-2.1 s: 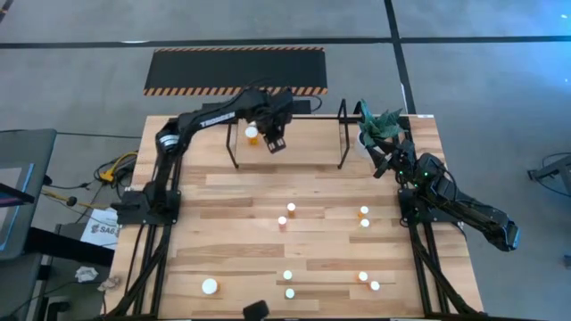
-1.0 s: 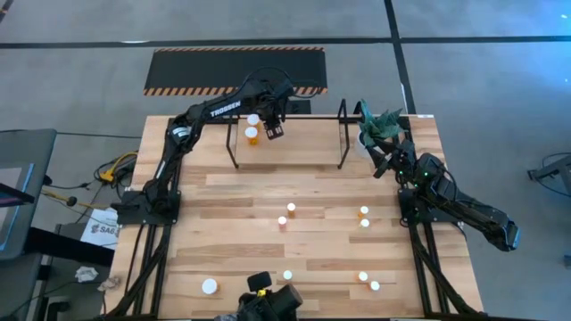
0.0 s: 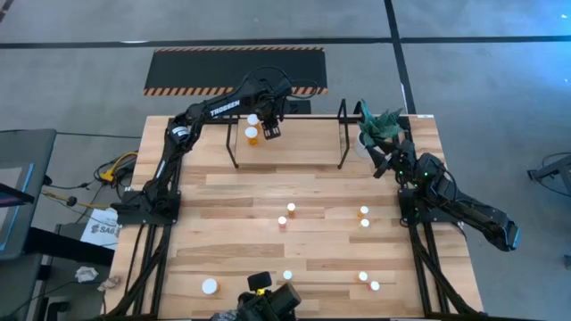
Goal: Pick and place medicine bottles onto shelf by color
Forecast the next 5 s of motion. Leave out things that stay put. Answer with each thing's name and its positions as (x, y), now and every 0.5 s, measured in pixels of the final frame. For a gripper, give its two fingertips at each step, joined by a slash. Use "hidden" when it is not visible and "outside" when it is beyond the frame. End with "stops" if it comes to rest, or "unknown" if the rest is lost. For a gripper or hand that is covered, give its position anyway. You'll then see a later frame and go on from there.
robot's left gripper: (270, 120)/(271, 125) (271, 120)/(272, 126) (271, 122)/(272, 127) (272, 121)/(273, 127) (272, 119)/(274, 128) (272, 117)/(275, 129) (274, 108)/(279, 121) (265, 125)/(271, 138) (257, 169)/(265, 181) (267, 211)/(276, 222) (277, 213)/(287, 224)

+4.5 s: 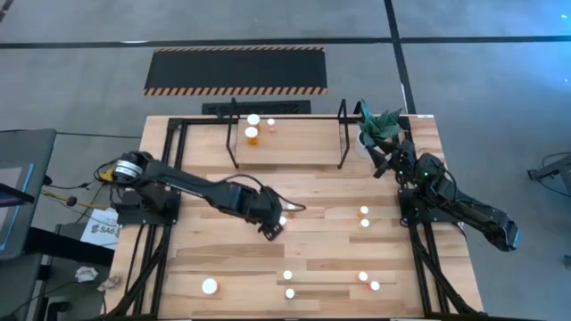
robot's left gripper: (267, 211)/(276, 222) (277, 213)/(287, 224) (280, 215)/(288, 224) (282, 218)/(285, 222) (279, 208)/(282, 212) (275, 165)/(279, 168) (279, 141)/(283, 144) (274, 137)/(278, 140) (271, 133)/(276, 136) stops

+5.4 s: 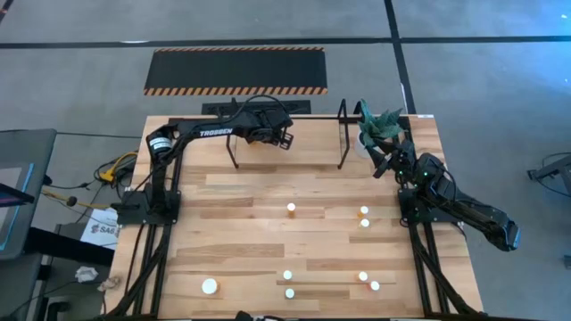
small orange bottle with white cap: (291, 210) (291, 210) (291, 210) (291, 210) (291, 210) (291, 210) (291, 210) (291, 210) hidden (292, 213) (297, 224)
robot's left gripper: (270, 133)/(275, 135) (269, 134)/(274, 137) (269, 134)/(274, 136) (270, 134)/(275, 136) (270, 129)/(278, 133) (268, 119)/(277, 123) (291, 123)/(299, 130) (291, 172)/(297, 181) (286, 197)/(293, 207) (289, 203)/(296, 214) (290, 204)/(297, 215)

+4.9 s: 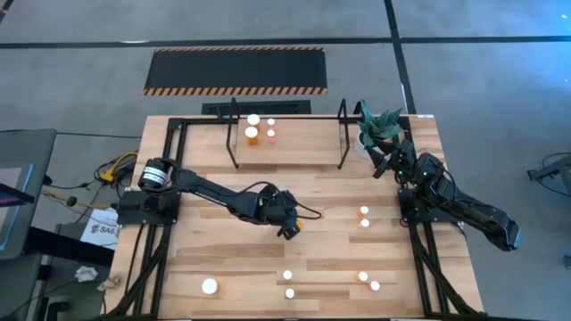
small orange bottle with white cap: (297, 223) (296, 230) (297, 230) (297, 230) (296, 231) (292, 226) hidden (227, 214) (225, 221) (217, 232) (218, 235)
robot's left gripper: (289, 205)/(295, 215) (295, 213)/(297, 225) (296, 220)/(292, 232) (294, 220)/(290, 232) (293, 223)/(290, 231) (283, 215)/(281, 220) (252, 203)/(250, 208) (225, 210)/(225, 216) (221, 219)/(223, 225) (213, 232)/(216, 237) (214, 234)/(218, 240)

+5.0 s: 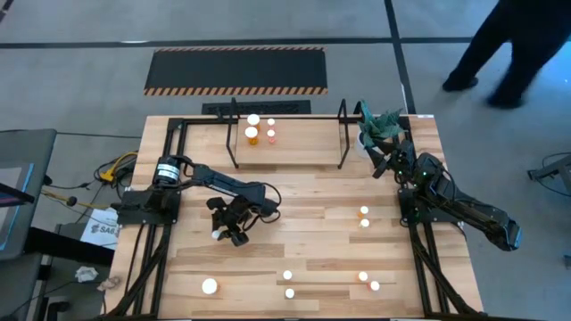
small orange bottle with white cap: (218, 235) (218, 235) (218, 235) (218, 235) hidden hidden hidden hidden hidden (241, 211) hidden
robot's left gripper: (214, 234)/(218, 240) (214, 233)/(219, 240) (224, 225)/(228, 235) (220, 213)/(226, 224) (216, 224)/(220, 235) (215, 227)/(216, 239) (215, 229)/(216, 241) (217, 229)/(217, 235) (229, 221)/(229, 227) (245, 199)/(245, 204) (266, 180)/(266, 186)

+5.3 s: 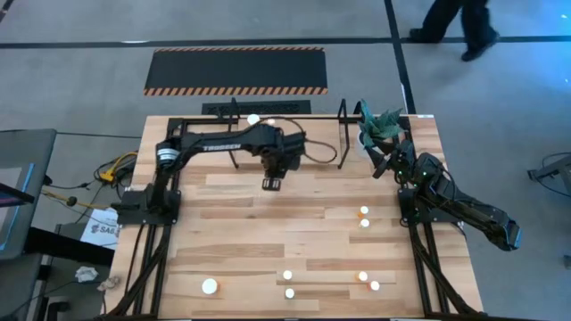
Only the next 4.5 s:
robot's left gripper: (279, 168)/(278, 173) (289, 150)/(288, 156) (285, 136)/(284, 141) (288, 121)/(287, 127) (287, 123)/(286, 128) stops

